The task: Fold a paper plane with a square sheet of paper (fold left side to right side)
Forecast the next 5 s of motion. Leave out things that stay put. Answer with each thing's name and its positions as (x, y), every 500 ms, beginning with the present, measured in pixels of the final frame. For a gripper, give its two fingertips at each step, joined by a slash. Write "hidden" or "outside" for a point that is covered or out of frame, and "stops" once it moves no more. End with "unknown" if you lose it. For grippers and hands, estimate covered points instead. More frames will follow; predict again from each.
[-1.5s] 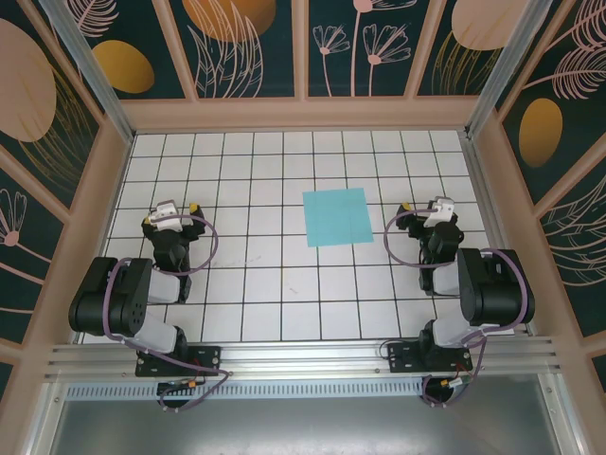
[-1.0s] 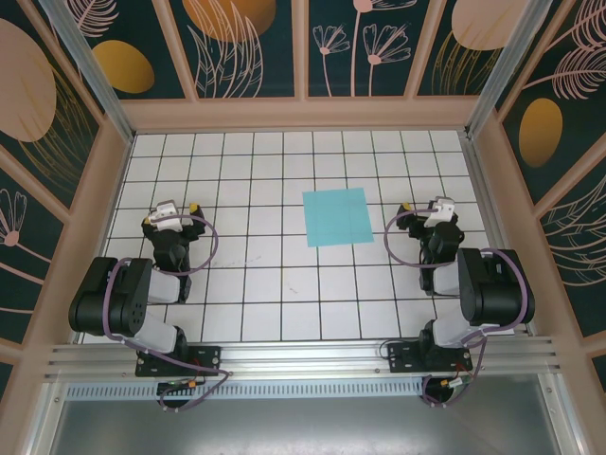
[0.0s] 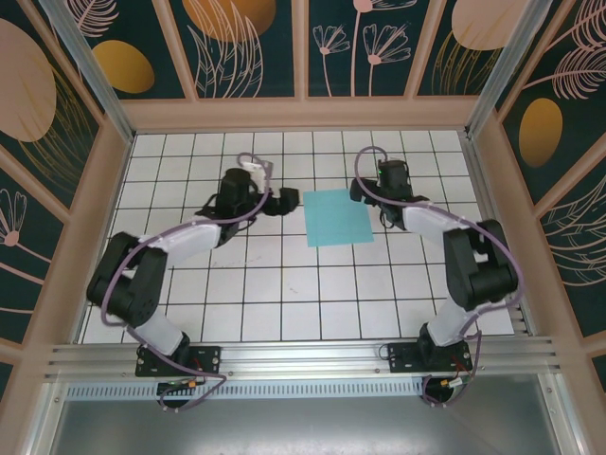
light blue paper sheet: (337, 217) (337, 217) (337, 217) (335, 217) (331, 217) (333, 218) (339, 196) (328, 189) (317, 182) (312, 201) (307, 226)
robot's left gripper: (271, 190)/(296, 193) (312, 218)/(335, 222) (314, 226)/(338, 230) (314, 226)/(338, 230) (314, 226)/(337, 230) (277, 209)/(301, 207) (282, 191)/(298, 189) (294, 181)/(301, 181) (298, 182)/(298, 182) (294, 203)/(294, 203) (282, 233)/(282, 233)
robot's right gripper: (359, 186)/(389, 191) (348, 193)/(377, 199) (343, 199)/(371, 205) (335, 202)/(361, 208) (330, 210)/(347, 213) (338, 212)/(345, 215) (335, 182)/(337, 183) (324, 170)/(325, 170) (323, 171)/(326, 172) (347, 183)/(368, 188) (332, 215)/(350, 219)

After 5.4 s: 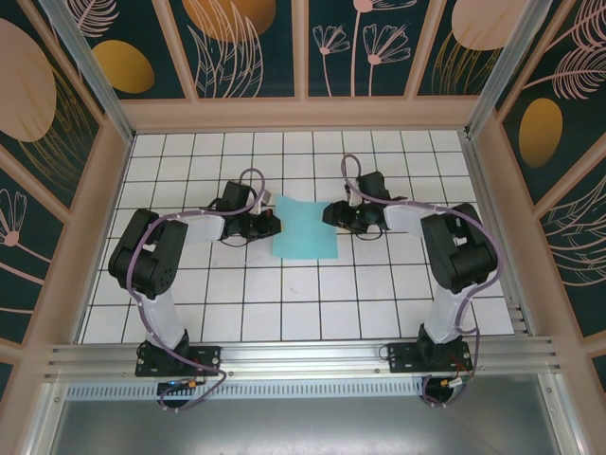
light blue paper sheet: (305, 229) (304, 229) (313, 226) stops
robot's left gripper: (281, 229)/(282, 229) (279, 231)/(286, 228) (297, 216)/(306, 212) (307, 222)/(317, 218) (308, 220)/(318, 216) (298, 220)/(312, 216) (299, 218)/(314, 215) (305, 220)/(318, 217) (306, 219)/(319, 216) (294, 216)/(310, 214) (295, 224)/(309, 222)
robot's right gripper: (324, 219)/(338, 224) (320, 218)/(334, 223) (320, 218)/(333, 223) (330, 209)/(341, 217) (318, 208)/(325, 214) (321, 214)/(323, 216) (321, 210)/(327, 214) (318, 203)/(324, 210) (315, 209)/(317, 211) (320, 215)/(321, 215) (325, 217)/(326, 218)

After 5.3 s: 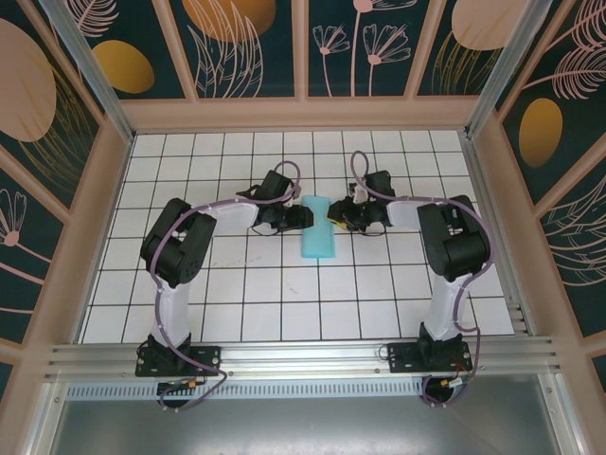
robot's right gripper: (327, 216)/(333, 221) (347, 203)/(357, 208) (348, 205)/(358, 211) (346, 206)/(356, 212) (344, 207)/(354, 213) (341, 209)/(352, 214) (340, 210)/(350, 215) (340, 210)/(350, 215) (336, 216)/(347, 221) (336, 217)/(344, 221) (329, 226)/(331, 227)

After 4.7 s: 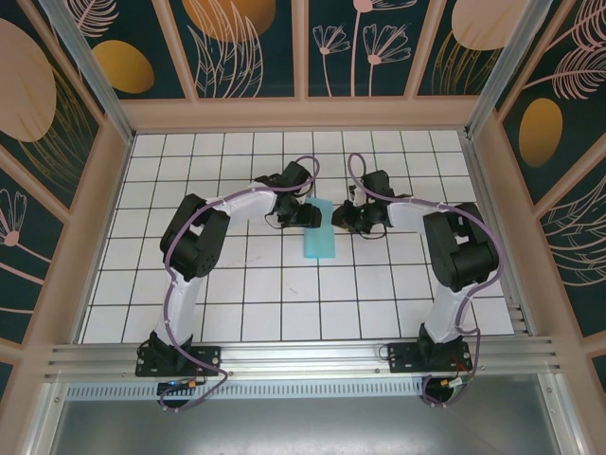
robot's left gripper: (300, 225)/(316, 225) (300, 225)/(316, 225) (302, 217)/(317, 217) (316, 216)/(327, 215) (307, 228)/(319, 227) (307, 228)/(319, 227) (308, 229)/(319, 227) (308, 229)/(319, 228) (310, 232)/(321, 233) (311, 240)/(322, 241) (313, 245)/(324, 248)
robot's right gripper: (332, 222)/(336, 224) (329, 229)/(331, 230) (329, 229)/(331, 230) (329, 229)/(331, 230) (329, 229)/(331, 230) (331, 218)/(333, 219) (316, 207)/(317, 207) (317, 212)/(318, 213) stops

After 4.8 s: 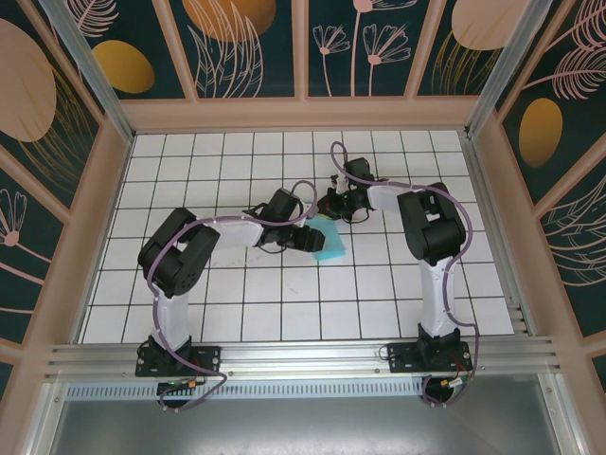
robot's left gripper: (312, 243)/(323, 245) (314, 247)/(325, 249) (318, 251)/(330, 254) (321, 259)/(333, 262) (321, 267)/(333, 271) (306, 232)/(319, 234) (321, 240)/(333, 241) (321, 246)/(332, 247) (321, 246)/(332, 247) (321, 245)/(332, 246) (318, 235)/(331, 235)
robot's right gripper: (317, 213)/(318, 213) (317, 213)/(318, 213) (317, 213)/(318, 213) (317, 213)/(318, 213) (317, 213)/(318, 214) (317, 209)/(318, 210) (317, 209)/(319, 210) (319, 202)/(321, 204) (347, 231)/(348, 231) (338, 248)/(338, 248) (339, 249)/(340, 250)

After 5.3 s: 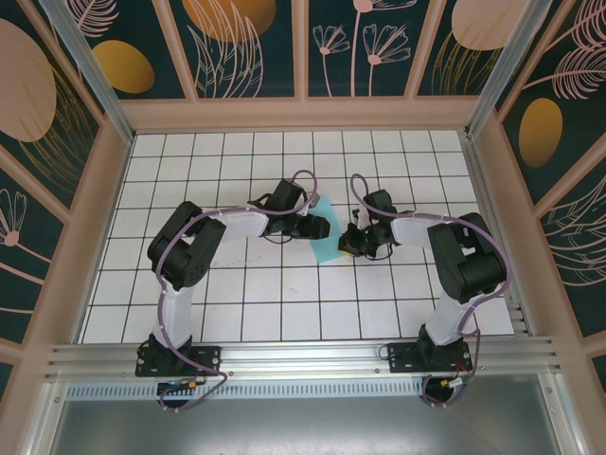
robot's left gripper: (314, 232)/(327, 232) (310, 224)/(325, 223) (305, 208)/(319, 206) (291, 196)/(306, 195) (274, 207)/(289, 205) (269, 219)/(284, 217) (269, 219)/(284, 217) (273, 220)/(287, 218) (304, 231)/(317, 230) (304, 239)/(317, 237) (304, 239)/(317, 238)
robot's right gripper: (339, 250)/(340, 250) (340, 249)/(340, 249) (340, 249)/(340, 249) (339, 247)/(340, 248) (337, 226)/(357, 232) (326, 237)/(356, 241) (315, 244)/(345, 247) (309, 248)/(339, 252) (333, 225)/(357, 234) (335, 228)/(357, 237) (335, 221)/(354, 232)

